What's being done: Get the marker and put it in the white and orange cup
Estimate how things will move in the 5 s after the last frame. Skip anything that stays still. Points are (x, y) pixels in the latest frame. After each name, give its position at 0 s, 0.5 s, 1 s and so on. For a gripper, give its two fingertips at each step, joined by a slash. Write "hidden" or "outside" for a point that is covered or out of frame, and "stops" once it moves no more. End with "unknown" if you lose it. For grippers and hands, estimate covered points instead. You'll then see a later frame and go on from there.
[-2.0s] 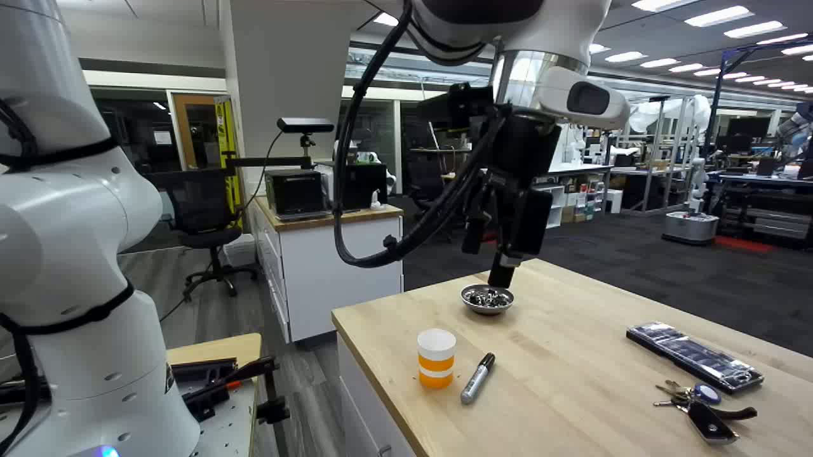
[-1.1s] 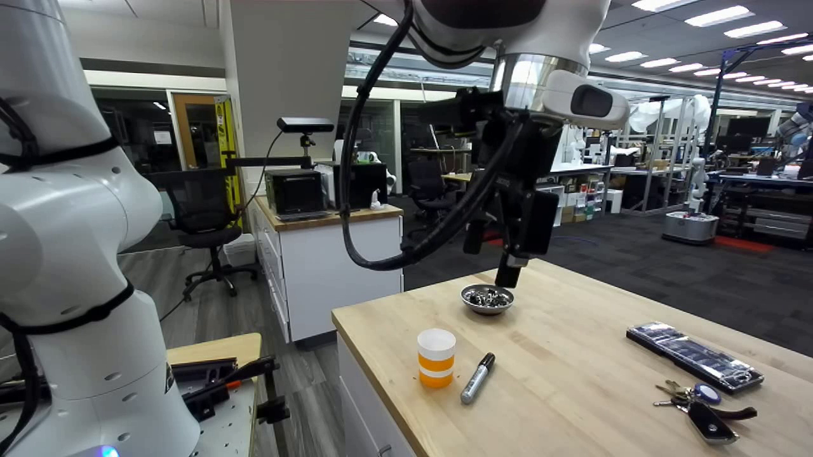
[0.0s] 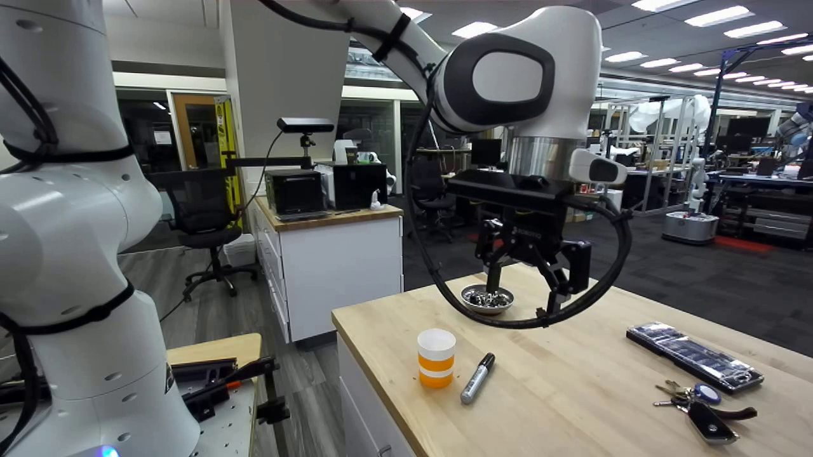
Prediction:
gripper: (550, 318)/(495, 294) (532, 322)/(479, 302) (517, 327)/(465, 306) (516, 324)/(464, 306) (516, 325)/(467, 313) (512, 342)/(462, 333) (504, 350)/(455, 345) (500, 352)/(451, 351) (517, 341)/(467, 341) (518, 345)/(468, 344) (500, 357)/(453, 352)

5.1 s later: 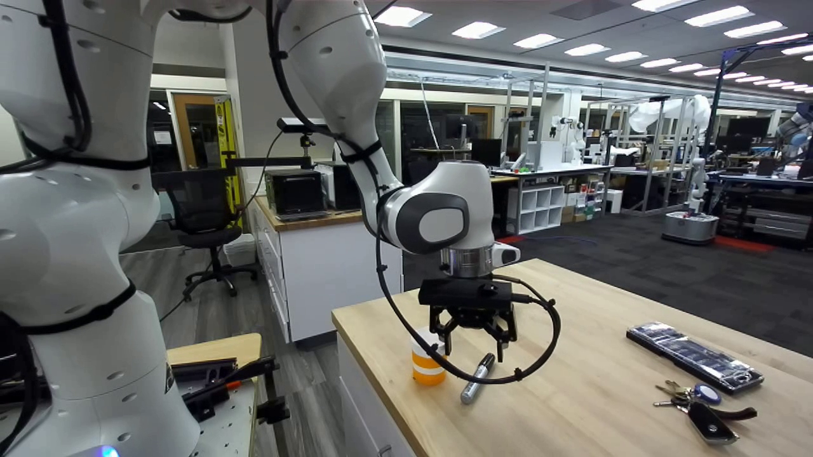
gray marker with black cap: (478, 378) (478, 378) (478, 378) (478, 378) (478, 378) (477, 378) (475, 378) (475, 377) (487, 367) (497, 342) (488, 310)
gripper: (498, 357)/(451, 352) (493, 355)/(447, 349) (505, 373)/(456, 364) (497, 384)/(450, 371) (490, 390)/(444, 377) (485, 396)/(446, 384) (478, 394)/(461, 389) (477, 395)/(465, 391) (492, 386)/(479, 383) (506, 358)/(493, 355) (499, 320)/(486, 318)

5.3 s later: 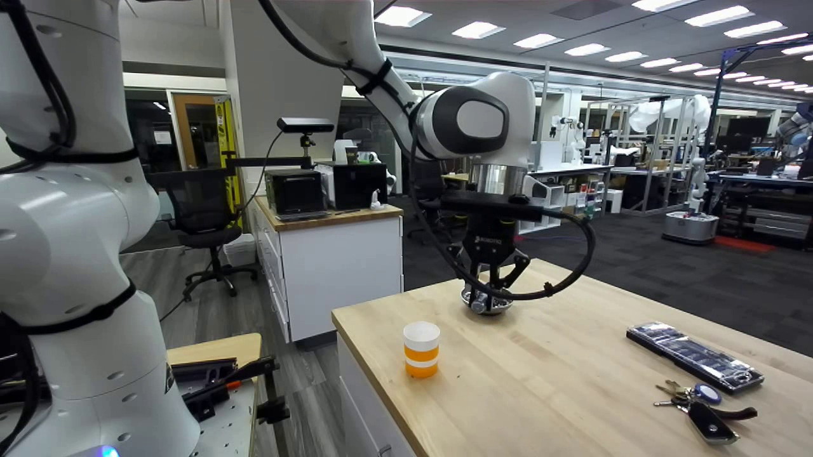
gray marker with black cap: (483, 293) (457, 285) (440, 276) (424, 274) (413, 281) (410, 292) (415, 299) (421, 306) (427, 313) (430, 319) (427, 325)
gripper: (488, 309)/(475, 307) (462, 302)/(450, 298) (445, 292)/(432, 288) (427, 288)/(415, 284) (414, 294)/(402, 288) (410, 308)/(398, 303) (419, 308)/(407, 303) (427, 311)/(416, 305) (441, 317)/(429, 312) (443, 324)/(431, 319) (440, 330)/(428, 324)

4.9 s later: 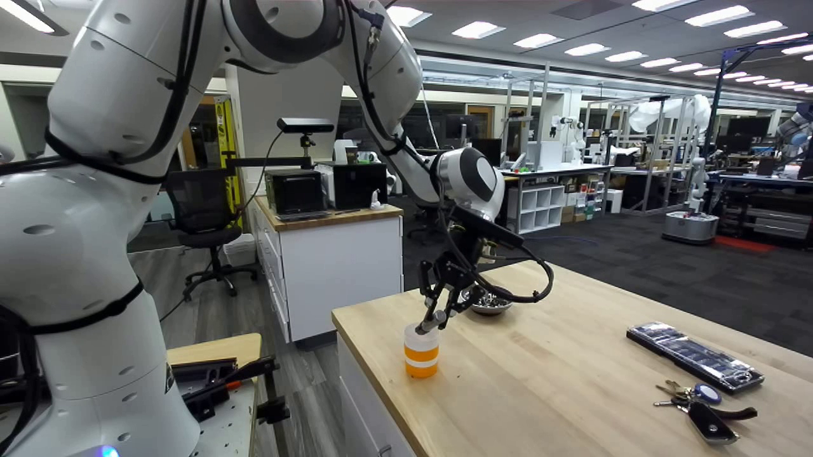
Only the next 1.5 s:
gray marker with black cap: (428, 324) (425, 328) (423, 339) (422, 345)
gripper: (441, 328)/(429, 322) (437, 333)/(426, 328) (443, 334)/(422, 323) (467, 318)/(426, 301)

